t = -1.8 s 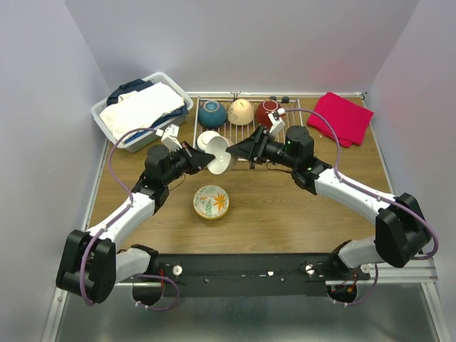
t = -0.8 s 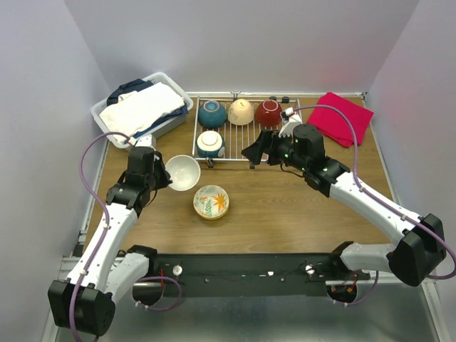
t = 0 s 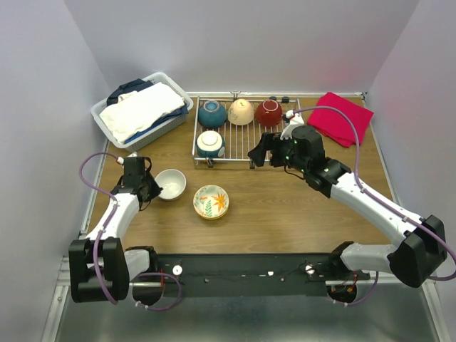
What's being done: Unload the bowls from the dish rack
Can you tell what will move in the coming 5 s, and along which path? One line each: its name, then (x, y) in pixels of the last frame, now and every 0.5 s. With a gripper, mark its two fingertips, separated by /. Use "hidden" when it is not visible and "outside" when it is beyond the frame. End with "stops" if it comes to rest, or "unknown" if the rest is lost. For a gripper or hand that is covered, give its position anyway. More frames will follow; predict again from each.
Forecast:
red bowl with white interior: (269, 113) hidden hidden hidden (269, 113) (271, 113) (273, 112) (274, 111) hidden (268, 129) (256, 134)
robot's left gripper: (158, 190)/(158, 190) (146, 189)/(164, 178) (144, 181)/(168, 174) (148, 181)/(172, 176) (150, 181)/(173, 176) (150, 180)/(173, 176) (150, 180)/(174, 176) (150, 179)/(173, 175) (150, 178)/(173, 174) (155, 174)/(177, 170) (173, 154)/(194, 151)
robot's right gripper: (250, 153)/(270, 150) (254, 146)/(277, 140) (264, 135)/(284, 122) (264, 128)/(278, 110) (261, 127)/(271, 109) (262, 124)/(271, 106) (262, 121)/(270, 106) (263, 122)/(274, 109) (262, 124)/(278, 113) (258, 127)/(276, 123) (252, 128)/(267, 129)

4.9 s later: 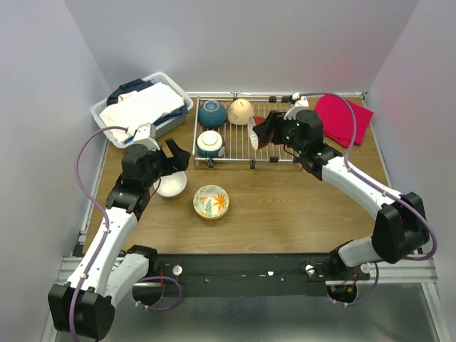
red bowl with white interior: (260, 133) (241, 139) (234, 146) (229, 152) (209, 158) (176, 167) (172, 177) stops
robot's left gripper: (168, 157)/(189, 153) (193, 149)/(212, 146) (207, 150)/(224, 146) (223, 149)/(223, 149) (198, 158)/(198, 158) (156, 170)/(156, 170) (158, 182)/(158, 182) (150, 180)/(166, 174) (145, 177)/(165, 170) (150, 183)/(171, 177) (149, 182)/(171, 177)
robot's right gripper: (254, 127)/(270, 127) (245, 132)/(255, 135) (244, 138)/(247, 143) (243, 142)/(246, 147) (246, 143)/(254, 144) (249, 149)/(263, 146) (252, 150)/(266, 147) (251, 153)/(267, 148) (248, 141)/(266, 133) (233, 137)/(249, 133) (241, 131)/(256, 115)

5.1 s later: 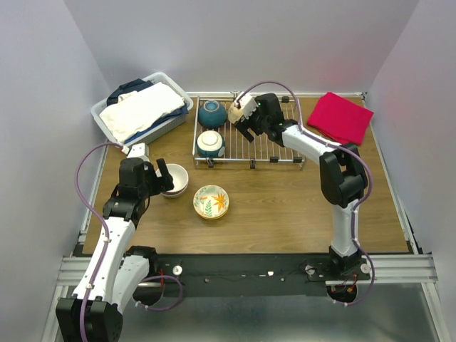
tan bowl: (241, 112) (241, 112) (241, 110) (242, 110) (242, 109) (242, 109) (242, 110) (242, 110) (244, 113) (248, 120) hidden
teal and white bowl: (210, 144) (210, 144) (211, 142) (212, 142) (212, 141) (212, 141) (212, 141) (212, 141) (213, 145) (215, 152) (217, 155)
blue bowl: (212, 114) (212, 114) (212, 113) (212, 113) (212, 112) (212, 112) (212, 112) (212, 112) (214, 115) (218, 121) (219, 123)
wire dish rack: (248, 130) (248, 130) (250, 128) (250, 127) (251, 127) (251, 127) (251, 127) (251, 127) (252, 132) (255, 140) (256, 142)
robot's right gripper: (243, 132)/(256, 116) (239, 130)/(248, 111) (238, 125)/(246, 106) (238, 123)/(245, 105) (237, 122)/(244, 103) (239, 123)/(245, 108) (250, 137)/(256, 127) (254, 147)/(265, 135) (265, 154)/(279, 145) (274, 168)/(289, 160) (263, 138)/(280, 121)

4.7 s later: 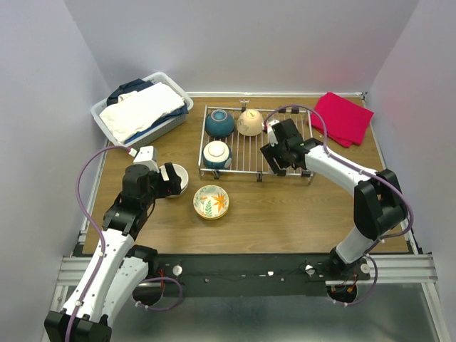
tan bowl: (250, 123) hidden hidden hidden hidden (253, 123) hidden hidden hidden (262, 129) (253, 129)
robot's left gripper: (157, 180)/(180, 178) (157, 180)/(180, 178) (157, 180)/(180, 178) (158, 180)/(181, 178) (159, 180)/(182, 179) (158, 179)/(181, 178) (157, 179)/(180, 177) (157, 178)/(180, 176) (169, 173)/(190, 173) (186, 156)/(206, 156) (207, 144)/(224, 142)
robot's right gripper: (274, 166)/(291, 155) (258, 136)/(272, 118) (246, 138)/(254, 117) (246, 136)/(252, 115) (246, 136)/(252, 116) (247, 132)/(251, 118) (249, 134)/(255, 119) (249, 136)/(260, 122) (247, 132)/(263, 123) (255, 128)/(272, 127) (251, 127)/(263, 130)

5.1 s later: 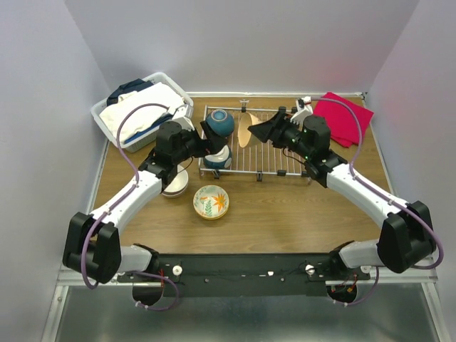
tan bowl: (249, 130) (244, 138) (244, 140) (243, 153) (261, 190) (272, 212) stops
robot's left gripper: (211, 142)/(227, 139) (227, 141)/(238, 137) (240, 140)/(240, 140) (228, 150)/(228, 150) (251, 185)/(251, 185) (262, 203)/(262, 203) (258, 200)/(265, 205) (243, 164)/(264, 178) (213, 144)/(235, 155) (214, 147)/(234, 158) (221, 147)/(241, 157)
robot's right gripper: (250, 128)/(261, 131) (248, 136)/(256, 141) (253, 135)/(259, 140) (264, 142)/(278, 143) (292, 141)/(315, 143) (296, 144)/(320, 146) (297, 144)/(321, 145) (296, 145)/(320, 146) (295, 146)/(320, 147) (292, 149)/(316, 149) (291, 149)/(315, 149)

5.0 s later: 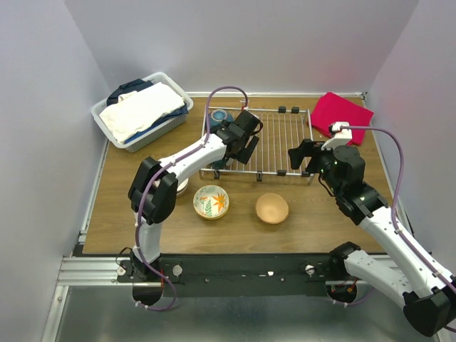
teal and white bowl: (219, 155) (239, 147) (239, 146) (239, 145) hidden (241, 145) (242, 142) (242, 141) (243, 142) hidden (264, 137)
robot's left gripper: (220, 148)/(240, 158) (241, 139)/(261, 148) (233, 128)/(254, 133) (175, 141)/(198, 140) (153, 173)/(177, 170) (150, 170)/(174, 167) (151, 169)/(175, 166) (151, 169)/(175, 166) (151, 169)/(176, 166) (153, 168)/(178, 166) (160, 168)/(184, 167)
robot's right gripper: (291, 149)/(315, 149) (290, 150)/(315, 150) (279, 157)/(301, 150) (246, 166)/(263, 147) (235, 161)/(247, 140) (232, 163)/(239, 142) (234, 157)/(241, 136) (235, 155)/(240, 136) (236, 154)/(243, 136) (234, 149)/(246, 134) (249, 134)/(267, 128)

